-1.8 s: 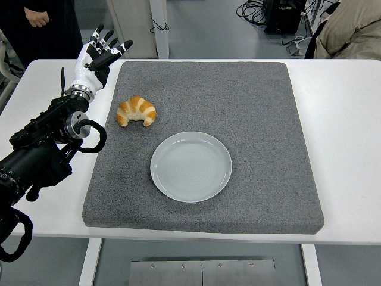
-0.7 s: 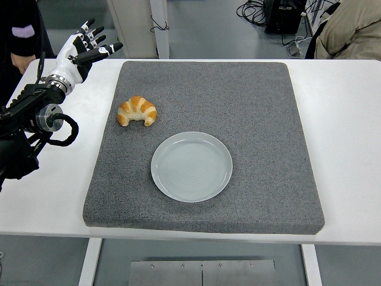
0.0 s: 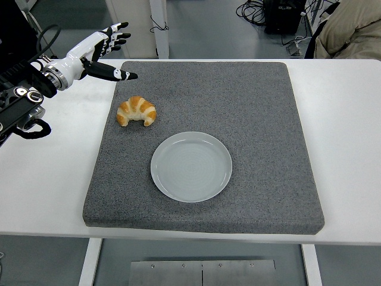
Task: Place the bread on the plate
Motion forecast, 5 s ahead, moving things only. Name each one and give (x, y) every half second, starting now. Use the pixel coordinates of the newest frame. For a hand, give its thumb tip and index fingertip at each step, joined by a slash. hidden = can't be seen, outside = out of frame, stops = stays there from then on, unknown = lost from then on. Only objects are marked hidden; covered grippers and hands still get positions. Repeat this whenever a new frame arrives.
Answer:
croissant: (136, 110) (136, 110) (136, 110) (136, 110) (136, 110) (136, 111) (136, 108) (129, 83) (134, 67) (162, 75) (186, 94)
black and white robot hand: (137, 76)/(127, 24) (131, 100)/(136, 49) (128, 116)/(143, 67) (132, 120)/(147, 73) (135, 124)/(151, 78) (138, 124)/(153, 91) (138, 118)/(150, 97) (132, 92)/(143, 72) (137, 76)/(149, 56) (165, 86)/(180, 66) (187, 105)/(205, 86)

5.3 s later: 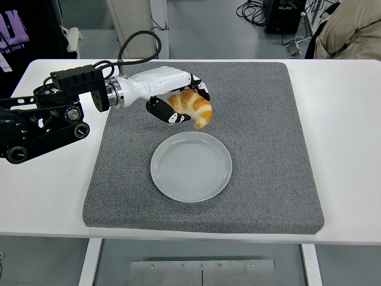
croissant: (190, 107) (198, 133) (192, 153) (190, 160) stops
black and white robot hand: (190, 117)/(209, 100) (198, 142)/(219, 127) (192, 161)/(213, 148) (191, 168)/(211, 156) (190, 172)/(211, 159) (185, 179)/(227, 141) (198, 145)/(233, 88) (203, 107)/(216, 39) (193, 68)/(183, 12) (164, 41)/(138, 6) (143, 42)/(115, 23)

